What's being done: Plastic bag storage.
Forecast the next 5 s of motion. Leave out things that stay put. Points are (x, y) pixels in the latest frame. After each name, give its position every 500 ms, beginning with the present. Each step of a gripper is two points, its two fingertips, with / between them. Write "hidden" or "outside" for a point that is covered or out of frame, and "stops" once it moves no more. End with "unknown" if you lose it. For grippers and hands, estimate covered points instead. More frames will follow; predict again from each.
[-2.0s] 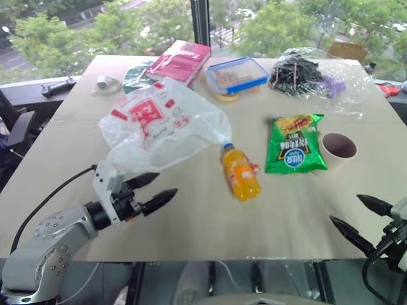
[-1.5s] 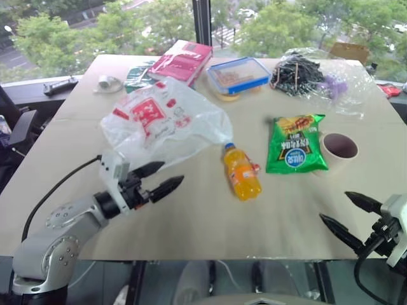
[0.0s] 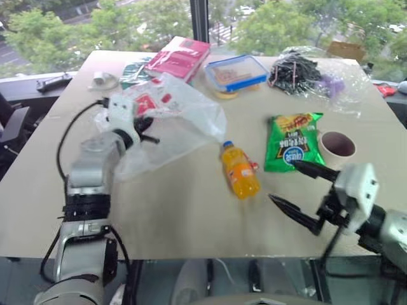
white plastic bag with red print: (160, 124) (162, 123) (162, 123) (160, 124) (159, 126) (163, 128) (169, 127) (170, 127) (170, 127) (171, 126) (174, 126)
orange drink bottle: (241, 173) (241, 173) (241, 170) (221, 159) (184, 138) (181, 131) (181, 129) stops
red lollipop: (251, 164) (251, 164) hidden hidden (244, 161) (245, 160) (245, 160) (244, 161) (222, 149) (204, 133) (191, 120)
pink mug: (333, 153) (333, 153) (333, 153) (330, 151) (326, 147) (328, 147) (329, 147) (329, 147) (329, 147) (329, 147) (333, 149)
left gripper: (151, 118)/(154, 119) (148, 94)/(150, 96) (148, 92)/(150, 94) (152, 97)/(155, 99) (158, 100)/(161, 102) (162, 109)/(165, 111) (167, 104)/(169, 106) (166, 102)/(169, 104) (166, 100)/(168, 102) stops
right gripper: (268, 194)/(291, 162) (234, 179)/(249, 159) (233, 182)/(245, 162) (216, 170)/(227, 151) (181, 147)/(194, 127) (181, 135)/(197, 112) (229, 164)/(242, 149) (248, 169)/(253, 162) (241, 162)/(249, 157) (245, 154)/(258, 148) (270, 177)/(286, 173)

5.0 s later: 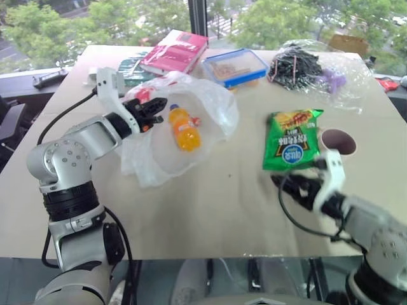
green bag of chips: (291, 140) (288, 139) (273, 144) (239, 157) (196, 149) (159, 124) (157, 130) (165, 132) stops
pink mug: (333, 149) (328, 146) (326, 145) (326, 145) (326, 145) (324, 145) (322, 144) hidden (320, 142) (282, 124) (222, 107)
left gripper: (165, 98)/(168, 100) (169, 99)/(172, 101) (170, 98)/(171, 100) (167, 96)/(169, 98) (170, 90)/(172, 91) (172, 103)/(174, 105) (171, 102)/(173, 104) (169, 98)/(172, 100) (175, 98)/(177, 100) (172, 96)/(174, 98) (174, 94)/(176, 96)
right gripper: (270, 177)/(286, 173) (280, 162)/(288, 163) (273, 160)/(276, 163) (248, 177)/(251, 179) (207, 163)/(209, 165) (160, 137)/(163, 135) (171, 132)/(177, 125) (243, 130)/(254, 118) (309, 149)/(322, 139) (270, 138)/(280, 133) (214, 118)/(223, 115)

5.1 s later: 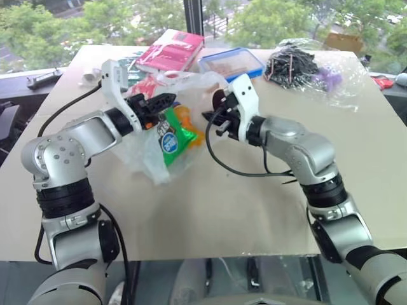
white plastic bag with red print: (170, 125) (170, 125) (170, 126) (170, 128) (170, 128) (171, 127) (176, 118) (180, 110) (180, 116) (182, 111) (183, 111)
orange drink bottle: (189, 126) (172, 128) (172, 128) (173, 128) (173, 128) (174, 129) (177, 132) (181, 136) hidden hidden hidden
green bag of chips: (167, 132) (153, 132) (151, 133) (154, 133) (154, 134) (156, 135) (158, 138) (161, 141) (159, 144) (163, 140) (165, 139)
pink mug: (209, 104) (178, 103) (183, 111) (197, 118) (197, 126) (197, 125) (195, 116) (193, 107) (190, 107) (195, 108) (196, 109)
left gripper: (174, 94)/(177, 96) (178, 92)/(180, 94) (171, 96)/(173, 98) (174, 96)/(176, 98) (173, 97)/(175, 99) (172, 98)/(174, 100) (170, 89)/(172, 91) (168, 81)/(170, 82) (160, 123)/(168, 128) (196, 161)/(209, 173) (212, 154)/(228, 164)
right gripper: (202, 114)/(211, 111) (169, 111)/(177, 107) (165, 123)/(177, 113) (200, 125)/(212, 111) (218, 133)/(228, 120) (217, 120)/(226, 111) (224, 78)/(230, 72) (231, 35)/(234, 33) (235, 51)/(238, 49) (239, 57)/(242, 55) (239, 61)/(242, 59)

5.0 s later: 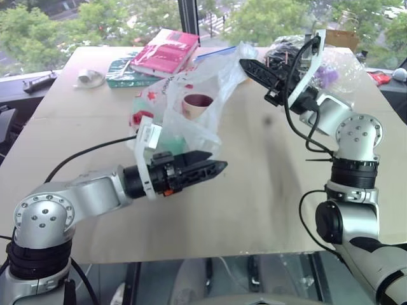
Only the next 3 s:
white plastic bag with red print: (183, 111) (194, 96) (209, 77) (223, 58) (244, 85) (258, 122) (267, 146)
orange drink bottle: hidden hidden hidden (207, 114) (229, 125) (246, 143) (254, 156)
green bag of chips: (165, 139) (171, 119) (179, 96) (186, 72) (208, 92) (225, 119) (237, 135)
left gripper: (212, 154)/(228, 164) outside outside outside outside outside (219, 131)/(226, 134)
right gripper: (239, 61)/(242, 59) outside outside outside outside outside (254, 161)/(265, 157)

